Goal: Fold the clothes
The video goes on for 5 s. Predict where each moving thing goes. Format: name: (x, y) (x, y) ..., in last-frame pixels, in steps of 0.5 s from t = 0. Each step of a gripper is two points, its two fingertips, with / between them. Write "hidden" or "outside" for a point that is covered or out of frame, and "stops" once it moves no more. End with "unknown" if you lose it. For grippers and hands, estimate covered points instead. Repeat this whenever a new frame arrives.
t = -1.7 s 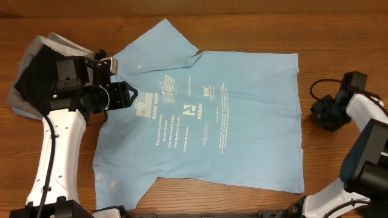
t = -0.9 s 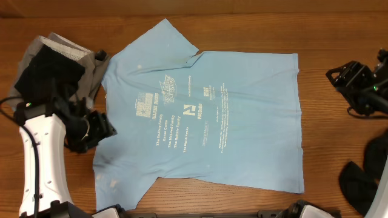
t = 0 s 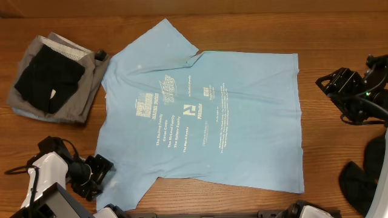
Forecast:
robot's left gripper: (102, 192)/(114, 170) (89, 180)/(103, 164) (102, 178)/(106, 173) (97, 163)/(98, 161) (95, 155)/(97, 151) (94, 154)/(97, 150) (94, 154)/(98, 149) (98, 153)/(103, 146) (103, 142)/(110, 136) (102, 137)/(110, 130) (131, 108)/(132, 108)
robot's right gripper: (316, 83)/(331, 98) (318, 83)/(333, 98) (319, 81)/(334, 96) (315, 97)/(332, 114) (291, 152)/(305, 172) (281, 174)/(286, 185) (285, 170)/(289, 178) (294, 145)/(299, 155) (284, 122)/(284, 122) (282, 100)/(284, 104) (292, 96)/(297, 103)

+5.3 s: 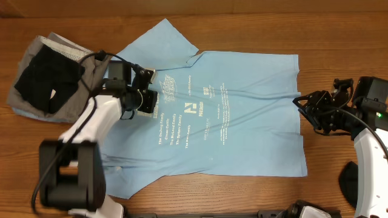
light blue printed t-shirt: (196, 113) (193, 111) (189, 108) (190, 106) stops
robot's left gripper: (154, 99)/(154, 99) (148, 92)/(148, 92) (142, 89)/(148, 89) (139, 74)/(147, 75) (137, 81)/(146, 82) (127, 76)/(128, 77) (139, 78)/(139, 78) (136, 68)/(138, 68) (122, 67)/(134, 68) (78, 82)/(100, 77) (63, 124)/(80, 112)
robot's right gripper: (293, 101)/(299, 108) (289, 102)/(297, 111) (281, 80)/(284, 82) (276, 75)/(277, 77) (287, 60)/(297, 70) (301, 54)/(311, 65) (275, 88)/(286, 95) (269, 107)/(280, 113) (282, 122)/(284, 123) (292, 127)/(296, 130) (288, 104)/(299, 113)

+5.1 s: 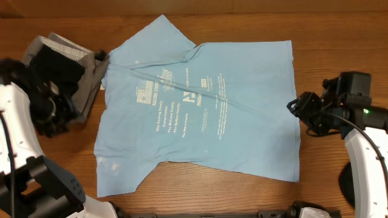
light blue printed t-shirt: (193, 105) (193, 105) (193, 105) (193, 105) (195, 104) (195, 104) (195, 104) (196, 105) (197, 106) (199, 103) (200, 101)
robot's left gripper: (72, 130)/(86, 119) (92, 163)/(107, 149) (99, 177)/(111, 166) (111, 170)/(111, 169) (112, 151)/(112, 151) (112, 150)/(113, 150) (112, 150)/(113, 150) (112, 150)/(113, 150) (113, 151)/(113, 151) (121, 139)/(121, 139) (106, 148)/(106, 147)
robot's right gripper: (287, 107)/(299, 116) (286, 109)/(298, 119) (285, 107)/(299, 118) (296, 116)/(311, 131) (292, 154)/(301, 170) (285, 171)/(290, 181) (283, 170)/(290, 187) (281, 175)/(285, 185) (287, 178)/(287, 178) (308, 155)/(308, 155) (307, 153)/(307, 153)

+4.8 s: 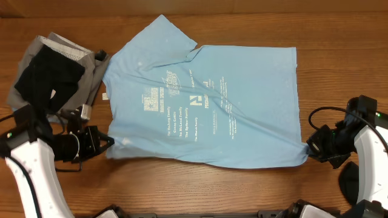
light blue printed t-shirt: (201, 101) (198, 101) (195, 102) (196, 102) (197, 101) (198, 100) (195, 95) (195, 90) (196, 87) stops
robot's left gripper: (113, 141)/(114, 140) (99, 151)/(100, 151) (92, 148)/(92, 148) (86, 127)/(86, 127) (106, 140)/(106, 140) (100, 156)/(100, 156) (100, 138)/(100, 137) (108, 114)/(108, 114) (104, 99)/(104, 99) (100, 103)/(112, 98) (107, 124)/(123, 115)
robot's right gripper: (308, 154)/(308, 154) (297, 161)/(297, 161) (286, 150)/(286, 150) (289, 127)/(289, 127) (284, 143)/(284, 143) (299, 156)/(299, 156) (300, 137)/(301, 137) (294, 117)/(294, 117) (295, 104)/(296, 106) (289, 98)/(292, 103) (283, 112)/(291, 123)

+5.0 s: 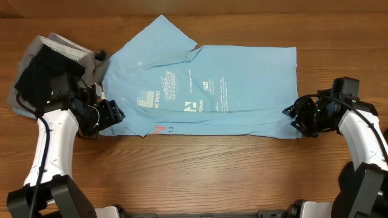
robot's left gripper: (107, 124)/(123, 115) (116, 130)/(131, 122) (124, 125)/(136, 121) (126, 127)/(139, 123) (127, 131)/(141, 123) (133, 129)/(139, 125) (143, 119)/(143, 119) (134, 90)/(134, 89) (130, 108)/(138, 103) (141, 108)/(147, 105) (145, 102)/(145, 101)
robot's right gripper: (283, 112)/(291, 123) (283, 113)/(291, 124) (283, 113)/(291, 124) (282, 114)/(291, 125) (281, 119)/(290, 130) stops

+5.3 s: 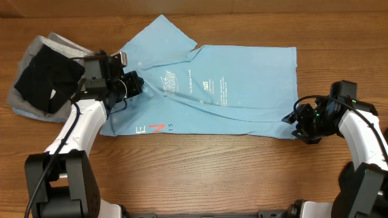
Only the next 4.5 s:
robot's left gripper: (141, 81)/(141, 81) (147, 83)/(155, 81) (127, 108)/(135, 105) (122, 111)/(131, 108) (126, 101)/(126, 101) (115, 79)/(127, 75) (136, 98)/(142, 96) (130, 112)/(140, 110) (128, 117)/(140, 114) (128, 117)/(140, 114)
robot's right gripper: (282, 121)/(292, 132) (282, 120)/(292, 132) (282, 120)/(292, 132) (282, 120)/(292, 132) (282, 120)/(292, 132) (283, 119)/(293, 131) (287, 113)/(297, 124) (286, 116)/(291, 123) (287, 103)/(287, 103) (286, 88)/(291, 98)

